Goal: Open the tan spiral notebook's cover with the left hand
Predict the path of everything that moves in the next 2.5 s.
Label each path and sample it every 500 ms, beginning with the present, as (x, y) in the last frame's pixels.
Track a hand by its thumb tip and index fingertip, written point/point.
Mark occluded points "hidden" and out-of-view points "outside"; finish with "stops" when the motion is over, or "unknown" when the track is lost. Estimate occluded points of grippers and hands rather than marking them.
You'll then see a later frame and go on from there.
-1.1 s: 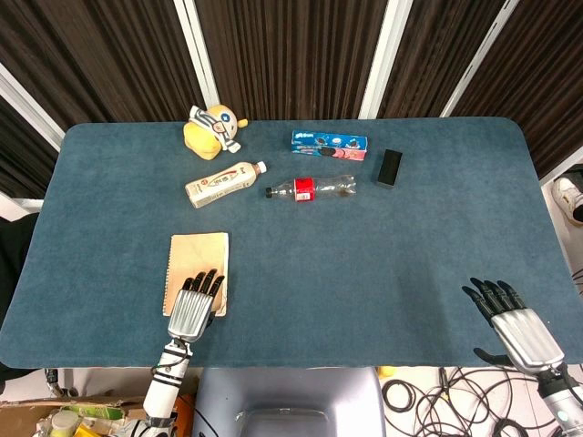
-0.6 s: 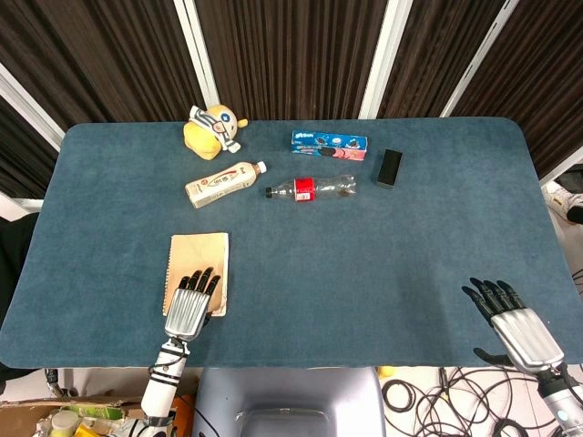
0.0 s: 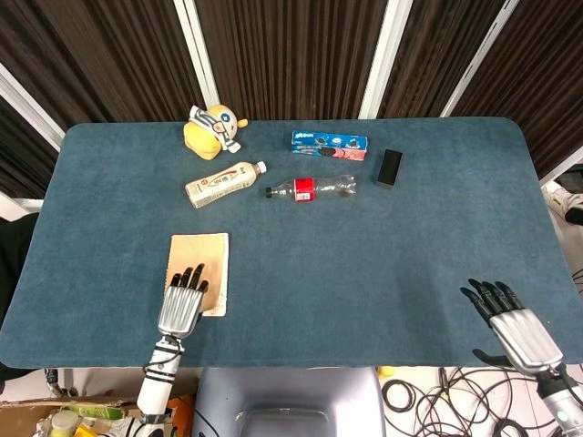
tan spiral notebook: (197, 274) (196, 273) (189, 268) (174, 260) (167, 261) (166, 261)
left robot hand: (202, 310)/(206, 282) (193, 299)/(191, 275) (162, 279)/(155, 262) (134, 268)/(121, 253) (120, 264)/(104, 229) (126, 261)/(119, 219)

